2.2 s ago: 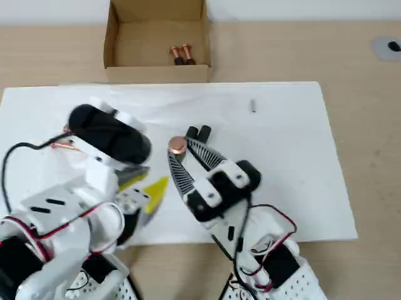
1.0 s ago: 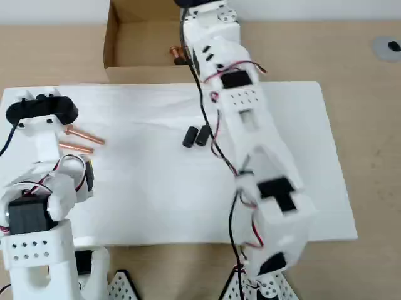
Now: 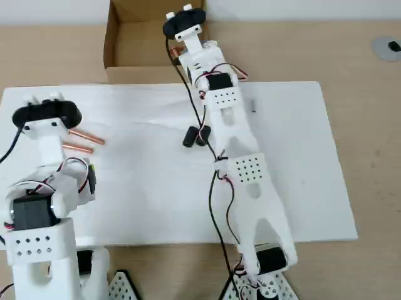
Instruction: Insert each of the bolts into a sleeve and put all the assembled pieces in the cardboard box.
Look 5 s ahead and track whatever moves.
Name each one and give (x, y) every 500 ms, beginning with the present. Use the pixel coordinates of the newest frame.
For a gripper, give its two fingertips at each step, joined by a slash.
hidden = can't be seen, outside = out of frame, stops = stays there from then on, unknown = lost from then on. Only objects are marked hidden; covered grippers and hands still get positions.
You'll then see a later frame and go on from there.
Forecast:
copper bolt: (194, 51) (189, 55) (186, 58) stops
copper bolt: (71, 146) (71, 146) (71, 146) (71, 146) (71, 146) (77, 165) (93, 195) (104, 200) stops
copper bolt with black sleeve: (179, 60) (172, 62) (167, 63) stops
left gripper: (70, 164)/(91, 164) (62, 157)/(80, 150) (59, 150)/(73, 138) (69, 144)/(79, 131) (54, 141)/(64, 127) (57, 149)/(66, 134) (59, 144)/(67, 133) (63, 133)/(69, 127) (72, 141)/(79, 132) (75, 139)/(80, 132) (75, 139)/(82, 134)
right gripper: (187, 54)/(203, 49) (193, 53)/(211, 49) (201, 54)/(220, 50) (213, 62)/(231, 58) (213, 64)/(231, 61) (211, 72)/(229, 68) (209, 75)/(228, 71) (209, 76)/(227, 72) (209, 76)/(227, 72) (209, 76)/(227, 72) (205, 90)/(223, 88)

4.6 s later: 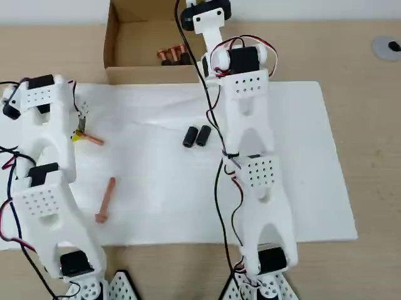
copper bolt: (84, 136) (83, 138) (82, 140) (81, 142) (81, 145) (81, 148) (81, 150) (83, 155) (83, 160) stops
black sleeve: (190, 137) (190, 137) (190, 137) (190, 137) (188, 137) (186, 137) (175, 136) (151, 134) (134, 133) stops
left gripper: (75, 138)/(80, 132) (75, 139)/(83, 134) (76, 139)/(85, 136) (76, 140)/(88, 138) (76, 143)/(88, 141) (76, 146)/(88, 144) (76, 147)/(89, 146) (78, 153)/(89, 151) (78, 158)/(90, 157) stops
right gripper: (209, 76)/(227, 72) (204, 94)/(222, 92) (199, 113)/(218, 112) (194, 131)/(213, 133) (193, 134)/(211, 135) (191, 137)/(210, 137) (189, 128)/(210, 127) (188, 127)/(212, 123) (190, 133)/(212, 127) (191, 141)/(211, 133) (191, 139)/(209, 132)

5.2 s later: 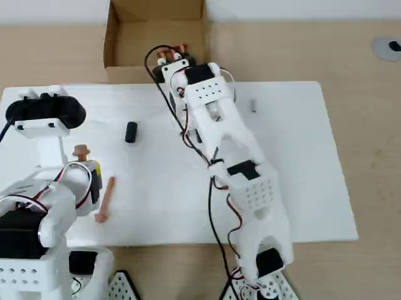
copper bolt: (83, 163) (83, 165) (83, 165) (83, 165) (79, 134) (72, 117) (66, 106) (94, 117) (116, 125) (128, 125) (138, 126)
black sleeve: (200, 134) (199, 135) (198, 131) hidden (195, 22) (179, 60) (160, 107) (153, 141) (152, 154) stops
left gripper: (78, 161)/(90, 160) (78, 163)/(90, 162) (78, 163)/(90, 162) (78, 163)/(90, 162) (72, 128)/(85, 124) (62, 110)/(75, 104) (52, 99)/(65, 90) (81, 111)/(96, 103) (104, 118)/(119, 111) (116, 117)/(131, 111) (126, 116)/(141, 112)
right gripper: (192, 137)/(209, 131) (192, 139)/(205, 133) (191, 134)/(204, 128) (207, 90)/(220, 86) (192, 40)/(209, 35) (172, 67)/(188, 60) (152, 113)/(168, 104) (145, 146)/(160, 134) (143, 159)/(158, 144) stops

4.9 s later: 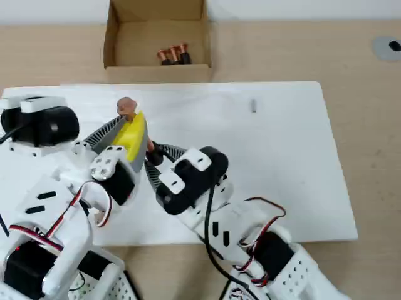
copper bolt: (137, 126) (138, 130) (143, 143) (149, 152) (153, 148) (165, 86) hidden hidden hidden hidden (198, 51)
black sleeve: (154, 156) (154, 159) (155, 157) (154, 158) (154, 152) hidden hidden hidden hidden hidden (199, 54)
left gripper: (126, 116)/(141, 112) (127, 120)/(142, 116) (133, 135)/(149, 131) (141, 150)/(158, 150) (129, 172)/(148, 178) (97, 180)/(118, 182) (85, 174)/(108, 172) (90, 174)/(113, 172) (93, 190)/(115, 191) (93, 204)/(111, 207) (88, 210)/(104, 216)
right gripper: (145, 161)/(159, 144) (145, 164)/(157, 148) (147, 163)/(158, 146) (147, 163)/(159, 146) (145, 153)/(161, 138) (156, 91)/(173, 79) (171, 50)/(186, 43) (181, 48)/(194, 44) (183, 53)/(199, 49) (189, 54)/(207, 49) (202, 51)/(220, 46)

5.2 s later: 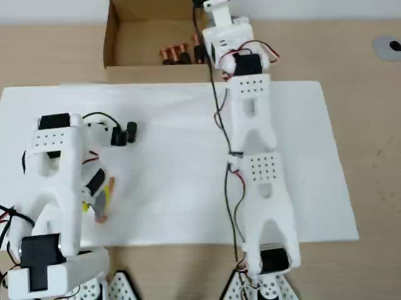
copper bolt: (106, 200) (106, 200) (107, 200) (109, 200) (109, 196) (106, 174) (103, 167) (105, 161) stops
left gripper: (85, 210)/(100, 216) (89, 206)/(105, 210) (93, 205)/(115, 212) (97, 210)/(116, 218) (98, 206)/(109, 211) (91, 178)/(99, 186) (88, 166)/(92, 176) (93, 158)/(96, 169) (85, 152)/(92, 158) (83, 156)/(104, 137) (91, 181)/(95, 157)
right gripper: (209, 48)/(227, 44) (204, 52)/(223, 49) (204, 54)/(223, 50) (204, 54)/(223, 50) (204, 56)/(223, 52) (204, 59)/(223, 55) (205, 64)/(224, 60) (210, 51)/(229, 47) (210, 48)/(229, 44) (205, 50)/(224, 46) (190, 56)/(209, 51)

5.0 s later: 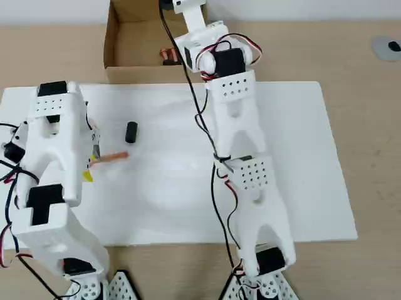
copper bolt: (106, 158) (107, 159) (100, 172) (83, 146) hidden hidden hidden hidden (35, 196) (40, 177) (47, 144)
black sleeve: (132, 133) (132, 133) (128, 136) (127, 136) (127, 136) (127, 136) (128, 136) (129, 136) (129, 136) (132, 112) (136, 72)
left gripper: (91, 181)/(95, 157) (94, 178)/(96, 161) (90, 173)/(91, 166) (71, 141)/(78, 133) (54, 159)/(64, 153) (37, 177)/(50, 173) (31, 186)/(44, 183) (30, 190)/(43, 186) (30, 195)/(43, 190) (34, 176)/(48, 171) (41, 143)/(57, 138)
right gripper: (190, 56)/(209, 51) (191, 61)/(210, 56) (191, 61)/(210, 56) (190, 64)/(209, 58) (159, 92)/(180, 89) (128, 121)/(150, 120) (117, 134)/(138, 133) (119, 135)/(137, 134) (122, 137)/(137, 135) (124, 114)/(140, 110) (125, 75)/(146, 69)

